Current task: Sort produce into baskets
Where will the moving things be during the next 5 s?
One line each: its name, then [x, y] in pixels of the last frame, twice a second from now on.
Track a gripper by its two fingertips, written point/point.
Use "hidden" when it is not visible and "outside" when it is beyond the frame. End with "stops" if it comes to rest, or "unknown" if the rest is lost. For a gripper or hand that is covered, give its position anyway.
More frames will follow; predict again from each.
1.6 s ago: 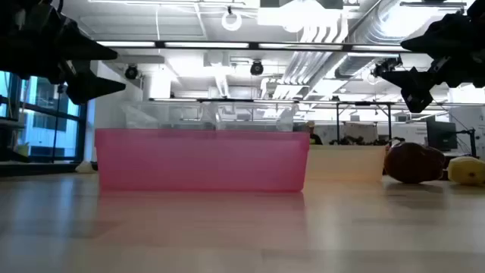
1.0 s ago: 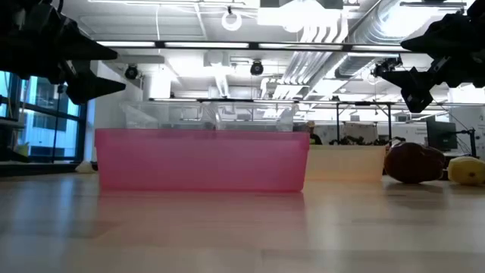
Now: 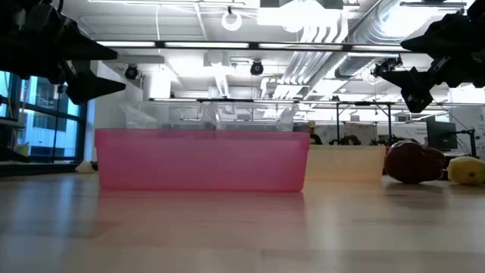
robot's right gripper: [399, 50]/[381, 77] [399, 50]/[381, 77] [399, 50]/[381, 77] [382, 21]/[373, 50] outside [360, 22]/[368, 38] [415, 104]/[434, 110] [411, 110]/[430, 119] [399, 120]/[418, 122] [400, 146]/[414, 143] [405, 161]/[417, 157]

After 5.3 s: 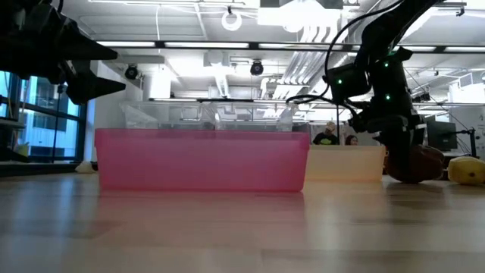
dark red round produce: [414, 162] [406, 123] [366, 82] [311, 56] hidden hidden hidden hidden hidden hidden hidden
robot's right gripper: [404, 172]/[415, 165] [424, 155]/[432, 151] [345, 54]/[356, 75] [265, 56]/[277, 79] [245, 58]/[258, 85] outside/[313, 43] outside outside outside outside outside

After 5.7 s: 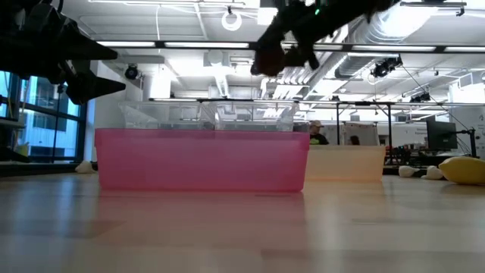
dark red produce: [269, 60] [264, 75] hidden hidden hidden hidden hidden hidden hidden hidden hidden
yellow lemon: [465, 170] [465, 170] [465, 170] [465, 170] [465, 170] [465, 170] [465, 170] [463, 170] [462, 170] [440, 142] [392, 119]
robot's right gripper: [254, 51]/[268, 67] [251, 67]/[264, 86] [238, 67]/[255, 92] [267, 48]/[281, 68] [373, 56]/[379, 78] [460, 128]/[466, 131] [479, 162]/[465, 153] [481, 173]/[473, 162] [473, 180]/[469, 169] [472, 157]/[472, 156] [348, 82]/[356, 87]

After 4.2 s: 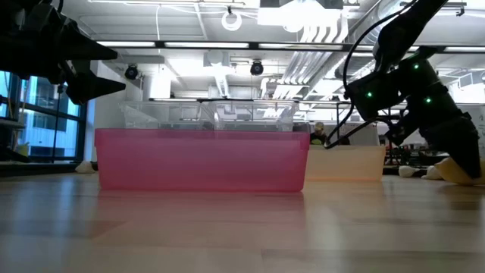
yellow lemon: [462, 170] [424, 123] [370, 117] [327, 112] hidden hidden hidden hidden hidden hidden hidden
robot's right gripper: [480, 175]/[476, 168] [426, 121]/[430, 124] [326, 91]/[334, 96] [325, 115]/[333, 117] [325, 116]/[336, 119] [324, 91]/[342, 104] [406, 54]/[431, 78] outside outside outside outside

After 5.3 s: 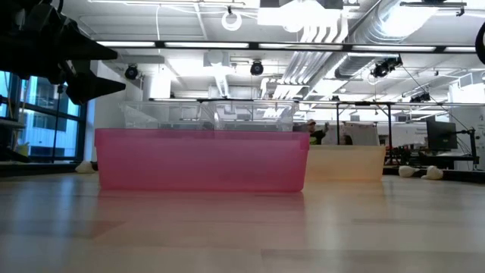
yellow lemon: hidden hidden hidden [338, 58] [333, 74] [328, 94] [327, 103] hidden hidden hidden hidden
robot's left gripper: [126, 87]/[119, 58] [126, 87]/[119, 57] [126, 87]/[119, 57] [126, 87]/[119, 58] [126, 87]/[119, 57] [126, 87]/[119, 58] [126, 87]/[119, 58] [126, 87]/[119, 58] [129, 59]/[121, 14] outside outside
robot's right gripper: outside outside outside [347, 31]/[361, 63] [317, 87]/[331, 102] [316, 84]/[329, 97] [313, 86]/[333, 105] [314, 28]/[330, 53] [316, 7]/[330, 38] [323, 26]/[342, 51] [331, 41]/[353, 61]

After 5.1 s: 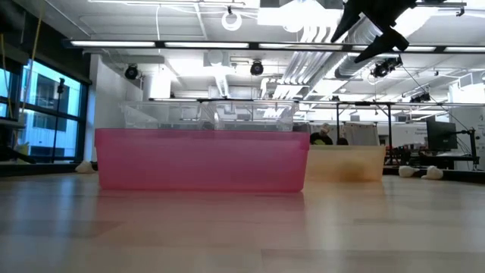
orange-yellow produce: hidden hidden hidden hidden hidden [279, 30] [312, 55] [317, 66] hidden hidden hidden
robot's left gripper: outside outside outside outside outside [272, 36]/[281, 34] [320, 63]/[333, 58] [318, 71]/[334, 65] [305, 81]/[328, 73] [222, 48]/[234, 50] [121, 59]/[146, 57]
robot's right gripper: [332, 43]/[355, 62] [335, 47]/[357, 64] [337, 49]/[360, 65] [337, 49]/[360, 65] [338, 50]/[363, 66] [324, 25]/[345, 47] [320, 9]/[337, 34] [321, 7]/[338, 33] [321, 7]/[338, 33] [321, 13]/[339, 38] [310, 33]/[330, 56]

